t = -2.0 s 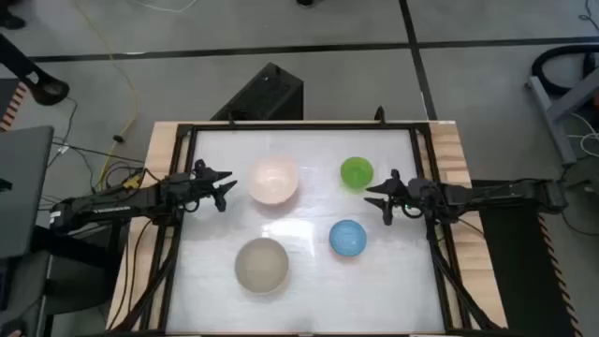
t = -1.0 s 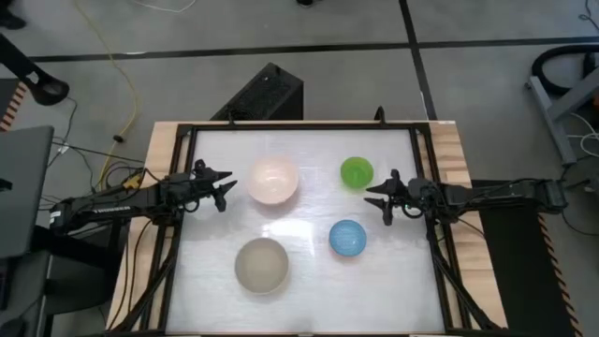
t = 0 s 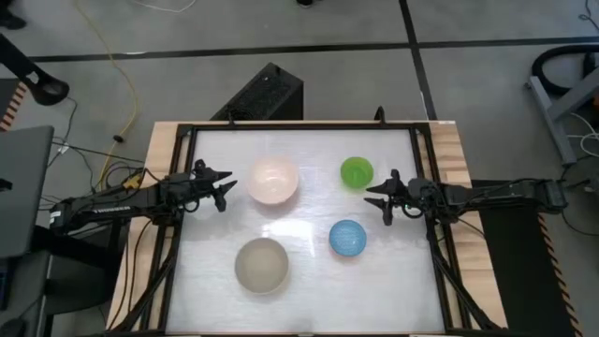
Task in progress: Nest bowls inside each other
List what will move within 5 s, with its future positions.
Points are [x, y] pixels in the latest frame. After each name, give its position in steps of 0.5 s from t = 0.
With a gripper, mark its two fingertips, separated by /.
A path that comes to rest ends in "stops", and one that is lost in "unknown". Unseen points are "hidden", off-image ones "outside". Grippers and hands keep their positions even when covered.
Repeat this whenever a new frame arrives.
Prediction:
beige bowl: [262, 265] [262, 265] [262, 265] [262, 265] [262, 265] [262, 265] [262, 265] [263, 263] [266, 256] [268, 238] [269, 187]
right gripper: [366, 189]/[363, 198] [366, 189]/[363, 198] [366, 189]/[363, 198] [364, 185]/[362, 194] [355, 189]/[355, 199] [324, 218]/[327, 230] [288, 254]/[294, 265] [277, 272]/[283, 282] [279, 270]/[283, 276] [280, 256]/[283, 260] [280, 207]/[283, 211]

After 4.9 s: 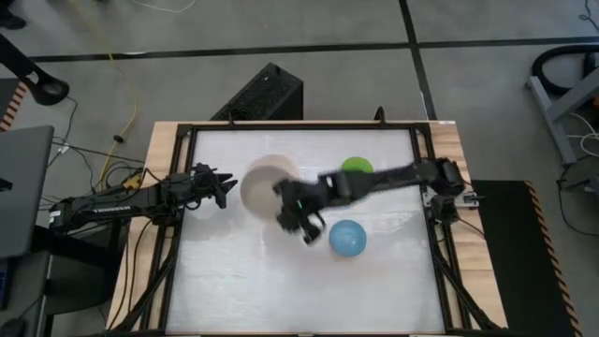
beige bowl: [268, 192] [273, 168] [273, 172] stops
right gripper: [282, 212]/[285, 215] [275, 189]/[276, 193] [274, 191]/[275, 195] [273, 189]/[275, 197] [274, 184]/[278, 196] [276, 182]/[279, 195] [281, 181]/[285, 194] [289, 181]/[293, 194] [322, 201]/[327, 215] [345, 233]/[350, 247] [350, 247]/[354, 258]

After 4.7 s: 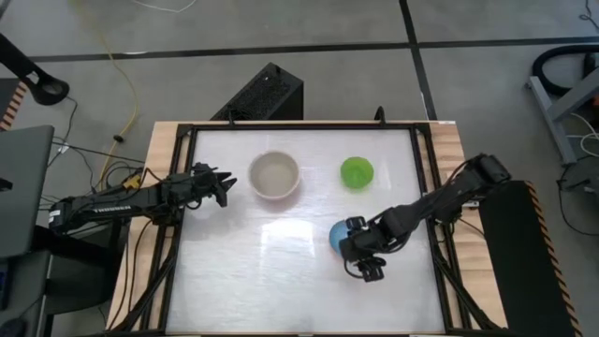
blue bowl: [347, 238] [346, 236] [346, 234] [306, 205] [280, 174] [274, 170] [272, 173] stops
right gripper: [350, 247]/[356, 260] [350, 248]/[354, 256] [349, 248]/[351, 253] [311, 221]/[313, 225] [282, 190]/[283, 194] [277, 185]/[278, 190] [276, 186]/[278, 192] [276, 186]/[278, 194] [281, 178]/[283, 188] [317, 159]/[317, 169] [354, 166]/[351, 176]

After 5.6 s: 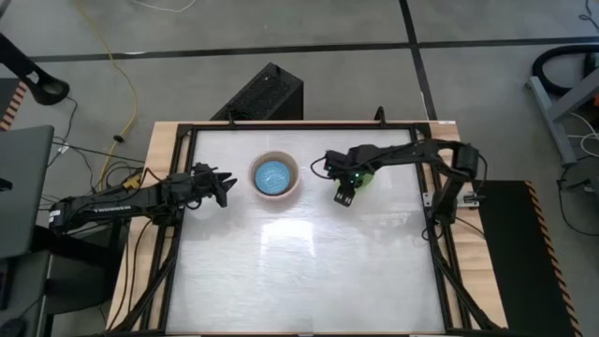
green bowl: [357, 172] [343, 167] [312, 164] [277, 163] [272, 164] [274, 167] [275, 168] [275, 169] [275, 170] stops
right gripper: [350, 181]/[348, 187] [337, 179]/[336, 183] [310, 177]/[309, 181] [279, 177]/[279, 181] [274, 178]/[274, 181] [276, 181]/[276, 184] [277, 182]/[277, 186] [277, 181]/[278, 188] [278, 179]/[279, 190] [280, 176]/[281, 188] [292, 176]/[293, 185]

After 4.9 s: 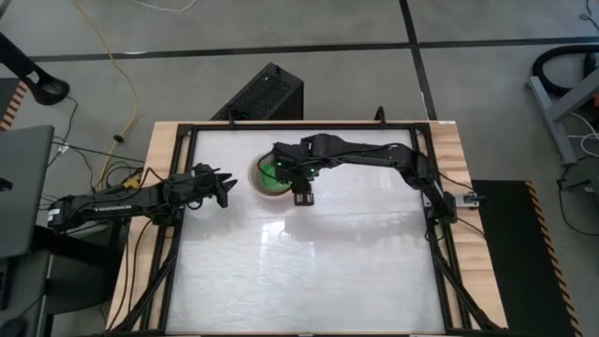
right gripper: [286, 174]/[287, 184] [316, 187]/[316, 191] [345, 198]/[345, 200] [358, 195]/[358, 197] [363, 198]/[363, 200] [365, 200]/[365, 202] stops

